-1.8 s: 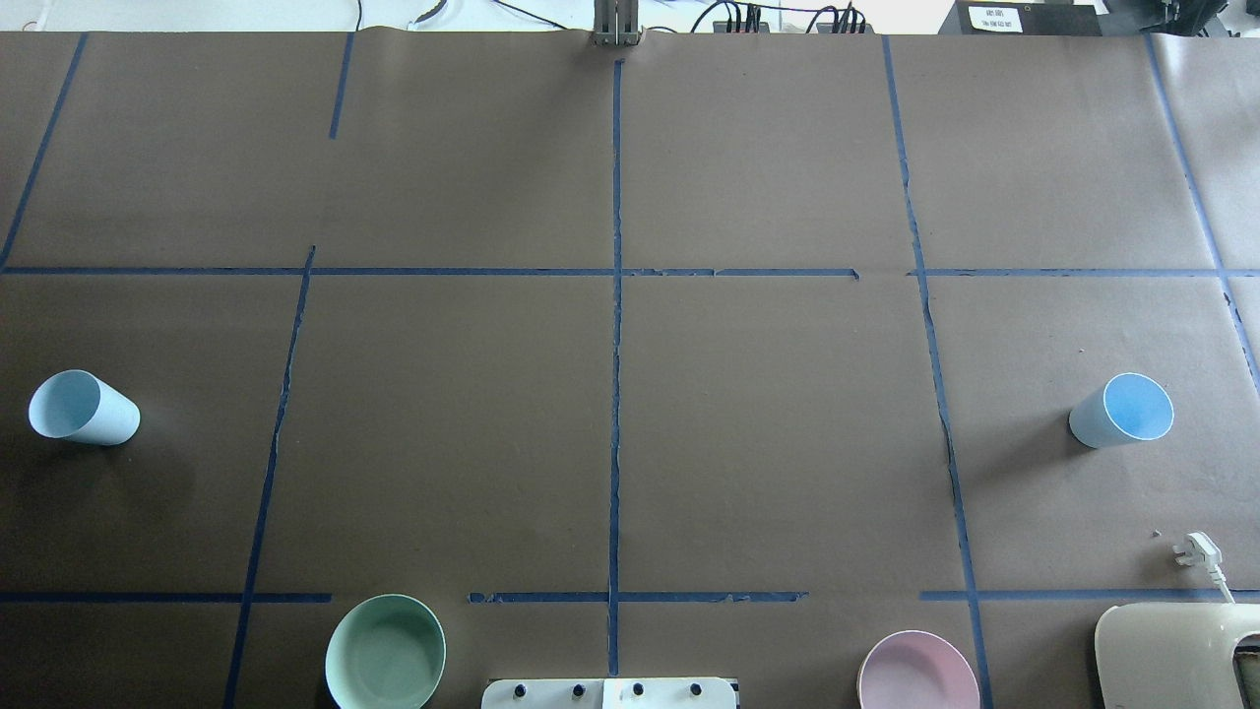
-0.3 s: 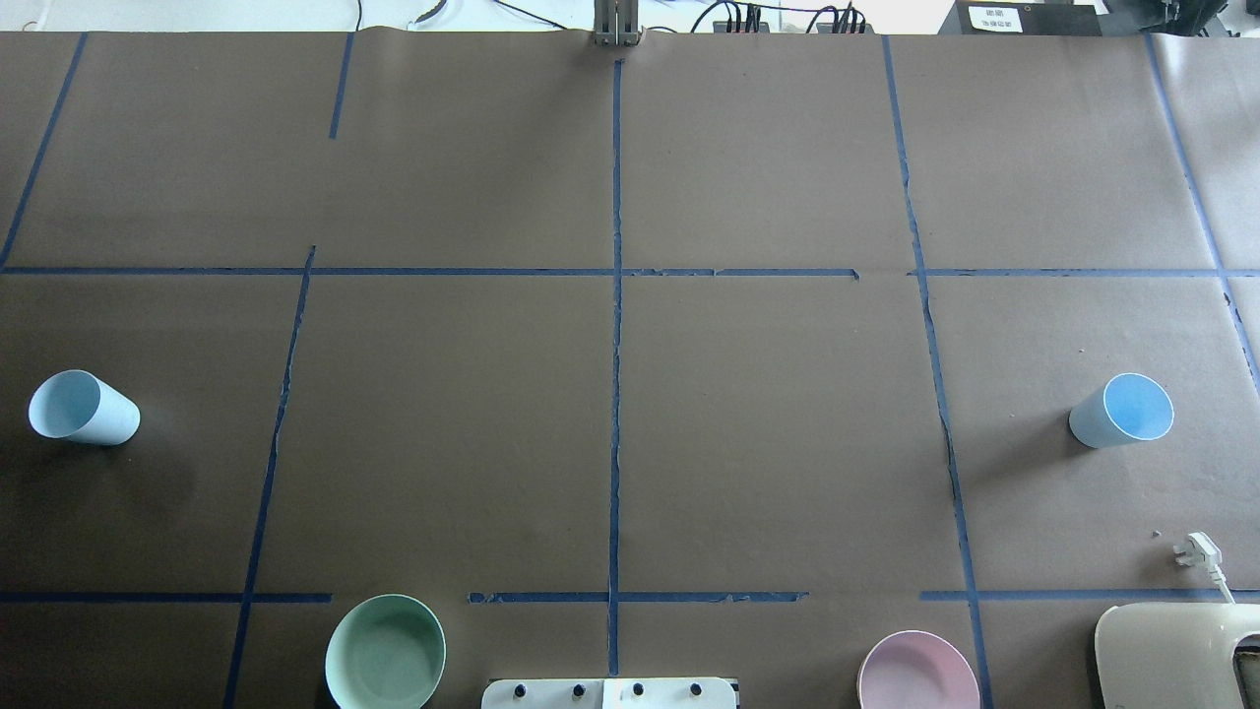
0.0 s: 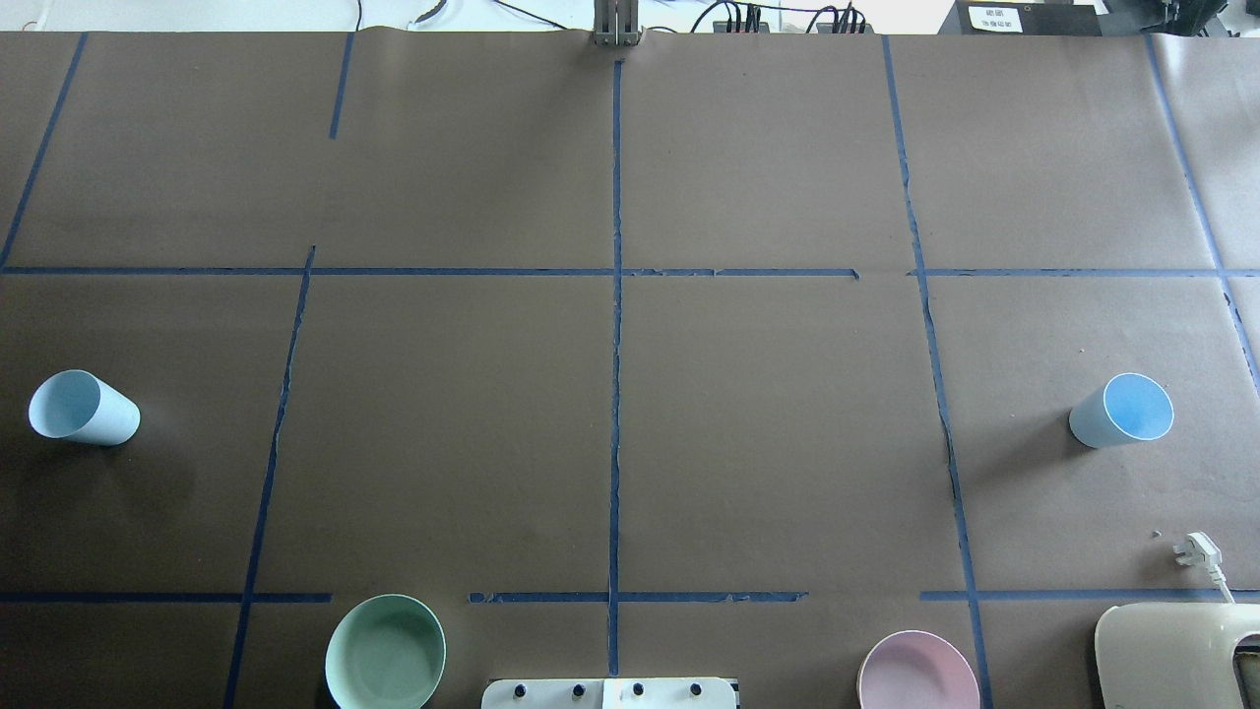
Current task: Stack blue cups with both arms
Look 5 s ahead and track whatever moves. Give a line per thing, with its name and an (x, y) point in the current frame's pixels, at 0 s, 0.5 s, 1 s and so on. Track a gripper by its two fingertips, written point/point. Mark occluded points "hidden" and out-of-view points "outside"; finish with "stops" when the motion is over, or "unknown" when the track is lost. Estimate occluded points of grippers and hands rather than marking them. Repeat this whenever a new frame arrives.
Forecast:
pale blue cup: (85, 408) (85, 408) (85, 408) (85, 408) (85, 408) (107, 404) (343, 334) (520, 355) (617, 384) stops
robot's left gripper: outside outside outside/(42, 367) outside/(61, 400) (5, 423)/(72, 425) (66, 411)/(87, 413) (288, 330)/(290, 330) (543, 358)/(546, 358) (588, 391)/(591, 391) stops

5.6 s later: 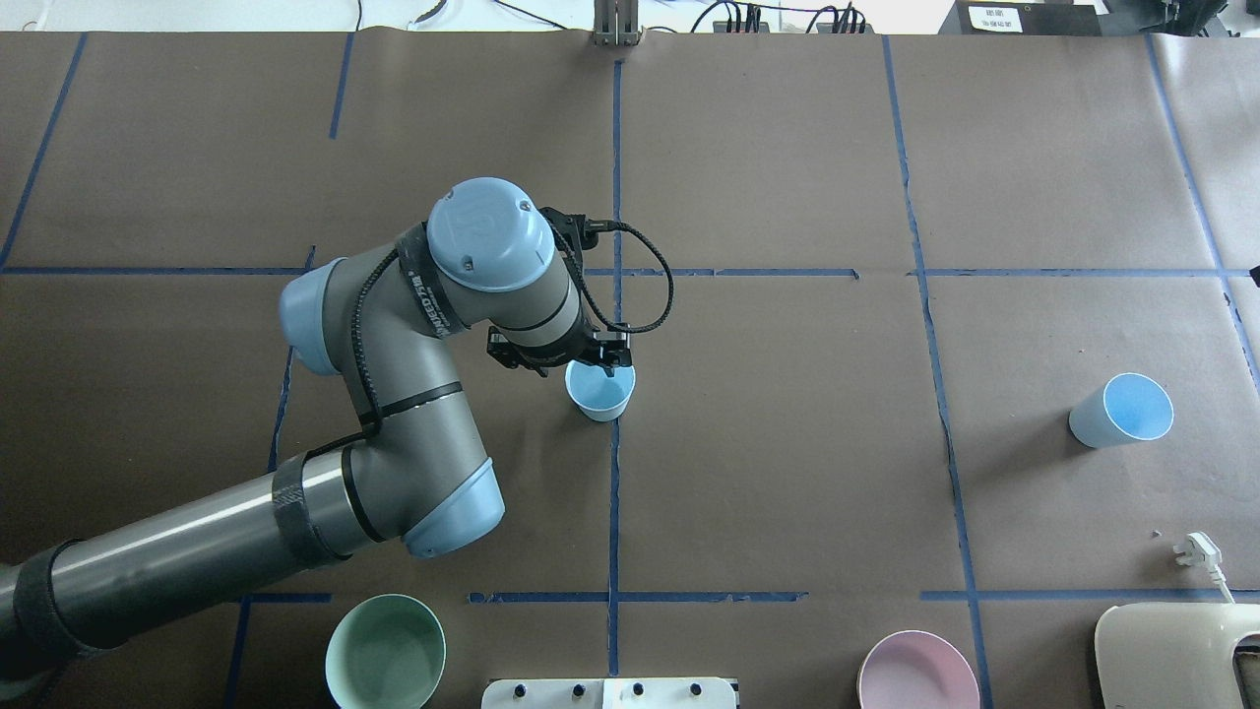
blue cup: (1122, 410) (1122, 410) (1122, 410) (1122, 410) (1121, 409) (1096, 404) (1002, 352) (841, 285) (758, 303) (676, 322) (607, 341)
robot's left gripper: (546, 369)/(603, 369) (506, 343)/(584, 341) (503, 340)/(581, 337) (502, 339)/(580, 336) (502, 338)/(580, 335) (497, 323)/(576, 319) (446, 271)/(528, 261) (397, 249)/(478, 235) (382, 246)/(463, 232) stops
robot's right gripper: (1257, 281)/outside (1202, 340)/outside (1142, 379)/(1210, 375) (1131, 402)/(1199, 399) (1121, 421)/(1176, 416) (1111, 410)/(1114, 409) (1013, 350)/(1016, 349) (861, 292)/(864, 292) (744, 313)/(747, 313) (671, 324)/(674, 324) (636, 346)/(639, 347)

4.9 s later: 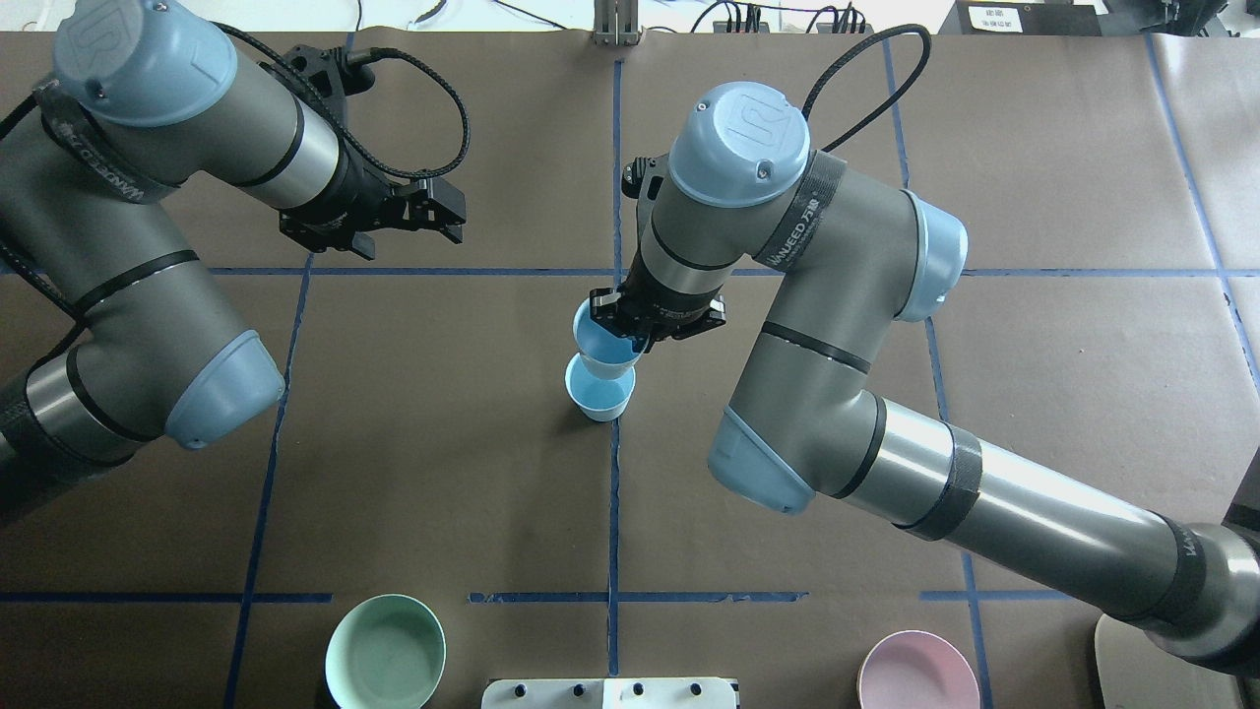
blue cup: (608, 339) (601, 352) (595, 364) (598, 361) (601, 366) (601, 376) stops
robot's left gripper: (374, 249)/(454, 234) (374, 250)/(454, 235) (374, 250)/(454, 235) (374, 250)/(455, 235) (375, 250)/(455, 235) (335, 257)/(414, 247) (130, 223)/(208, 237) outside outside outside outside
robot's right gripper: (640, 343)/(643, 343) (627, 362)/(630, 362) (625, 369)/(628, 369) (628, 364)/(631, 364) (625, 364)/(641, 364) (649, 342)/(725, 343) (893, 269)/(969, 264) (1164, 241)/(1235, 225) outside outside outside

